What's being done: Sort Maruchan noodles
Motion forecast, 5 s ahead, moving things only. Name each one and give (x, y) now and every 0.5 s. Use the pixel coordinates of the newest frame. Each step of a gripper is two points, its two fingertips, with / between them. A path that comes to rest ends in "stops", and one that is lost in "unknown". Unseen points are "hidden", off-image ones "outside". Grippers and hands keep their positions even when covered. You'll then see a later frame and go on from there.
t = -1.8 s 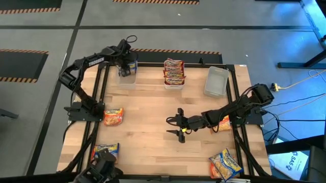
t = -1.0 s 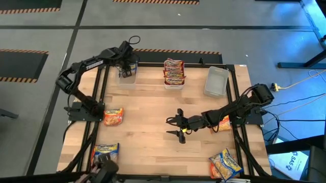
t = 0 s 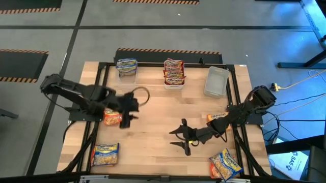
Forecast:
blue Maruchan noodle packet: (106, 154) (106, 154) (106, 154) (112, 154) (128, 153) (146, 154) (153, 154) (153, 154) stops
robot's left gripper: (138, 112)/(138, 118) (112, 136)/(112, 142) (93, 149)/(94, 155) (100, 153)/(100, 159) (119, 148)/(119, 154) (142, 148)/(141, 154) (147, 142)/(147, 149) (147, 157)/(146, 164) (147, 160)/(146, 166) (148, 158)/(147, 164) (148, 157)/(147, 163)
robot's right gripper: (170, 143)/(169, 134) (169, 147)/(169, 139) (165, 149)/(166, 140) (166, 149)/(166, 140) (166, 149)/(166, 140) (166, 150)/(166, 141) (162, 155)/(162, 146) (158, 147)/(159, 139) (158, 149)/(159, 141) (158, 150)/(159, 144) (158, 151)/(159, 146)

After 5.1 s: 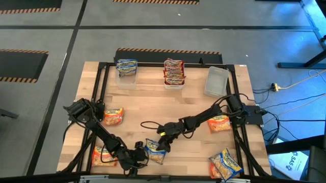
blue Maruchan noodle packet: (155, 151) (155, 151) (154, 151) (154, 146) (153, 140) (153, 135) (154, 135) (155, 135) (155, 135) (155, 136) (158, 136)
robot's left gripper: (148, 157)/(147, 163) (148, 156)/(148, 162) (146, 158)/(145, 163) (143, 148)/(142, 154) (150, 136)/(150, 143) (157, 129)/(158, 139) (160, 134)/(159, 143) (157, 127)/(157, 137) (157, 134)/(157, 143) (157, 134)/(157, 141) (156, 134)/(156, 138)
robot's right gripper: (157, 152)/(158, 147) (156, 153)/(157, 148) (155, 152)/(156, 149) (159, 146)/(159, 143) (160, 137)/(160, 134) (160, 139)/(160, 136) (160, 139)/(160, 135) (159, 139)/(158, 135) (159, 140)/(159, 136) (159, 139)/(158, 136) (162, 142)/(161, 135)

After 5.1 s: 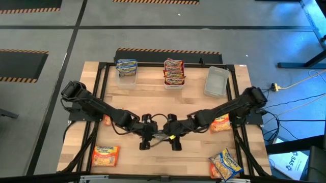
blue Maruchan noodle packet: (158, 136) (153, 133) (148, 130) (145, 129) (144, 130) (141, 111) (135, 88) (129, 70) (126, 69) stops
robot's left gripper: (155, 133)/(154, 137) (144, 128)/(144, 132) (144, 127)/(144, 132) (145, 128)/(145, 132) (144, 127)/(144, 132) (130, 116)/(130, 123) (121, 105)/(121, 112) (121, 103)/(122, 110) stops
robot's right gripper: (164, 142)/(163, 133) (164, 135)/(165, 125) (152, 133)/(152, 124) (146, 136)/(145, 128) (145, 133)/(145, 130) (143, 115)/(143, 112) (141, 80)/(142, 78) (130, 71)/(130, 68) (126, 73)/(126, 71) stops

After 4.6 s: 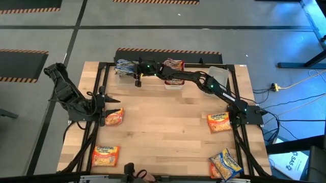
blue Maruchan noodle packet: (126, 69) (126, 69) (125, 69) (125, 74) (124, 80) (124, 81) (124, 81) (124, 80) (125, 79) stops
robot's left gripper: (121, 102)/(121, 109) (121, 102)/(121, 109) (121, 101)/(121, 109) (121, 102)/(121, 109) (121, 102)/(121, 109) (122, 101)/(122, 108) (123, 93)/(125, 100) (125, 84)/(127, 89) (123, 80)/(124, 86) (124, 80)/(125, 84) (124, 82)/(125, 82)
robot's right gripper: (126, 73)/(126, 70) (126, 73)/(126, 71) (126, 74)/(126, 71) (125, 73)/(126, 67) (126, 73)/(127, 67) (140, 86)/(140, 81) (161, 104)/(161, 98) (171, 121)/(171, 115) (173, 124)/(175, 118) stops

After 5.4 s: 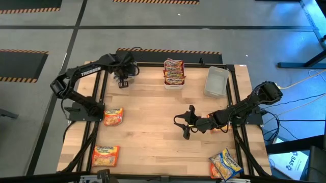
robot's left gripper: (125, 77)/(125, 77) (125, 74)/(125, 74) (125, 66)/(126, 68) (124, 63)/(125, 68) (128, 63)/(129, 68) (143, 94)/(142, 98) (150, 126)/(148, 131) (153, 145)/(151, 151) (155, 145)/(153, 151) stops
robot's right gripper: (174, 123)/(175, 117) (174, 124)/(175, 118) (174, 124)/(175, 118) (174, 125)/(175, 119) (174, 125)/(175, 119) (174, 131)/(174, 125) (179, 152)/(178, 145) (201, 174)/(202, 167) (221, 169)/(225, 164) (219, 168)/(223, 164) (220, 166)/(221, 165)

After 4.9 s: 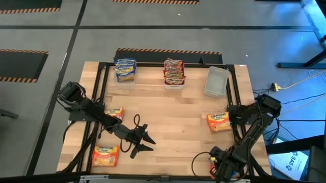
blue Maruchan noodle packet: (226, 165) (226, 165) (226, 165) (226, 165) (226, 165) (225, 164) (223, 163) (208, 153) (204, 149) (204, 149) (199, 150)
robot's left gripper: (156, 144)/(154, 150) (156, 144)/(154, 150) (156, 145)/(154, 150) (155, 145)/(153, 150) (156, 144)/(154, 150) (156, 144)/(154, 150) (156, 144)/(154, 150) (156, 144)/(154, 149) (156, 143)/(154, 149) (162, 141)/(160, 148) (170, 147)/(168, 155)
robot's right gripper: (220, 167)/(222, 164) (222, 164)/(222, 164) (218, 163)/(219, 161) (223, 155)/(229, 148) (223, 157)/(227, 152) (222, 155)/(222, 154) (219, 155)/(219, 155) (200, 145)/(200, 145) (183, 137)/(184, 137) (203, 153)/(206, 147) (209, 155)/(213, 149)

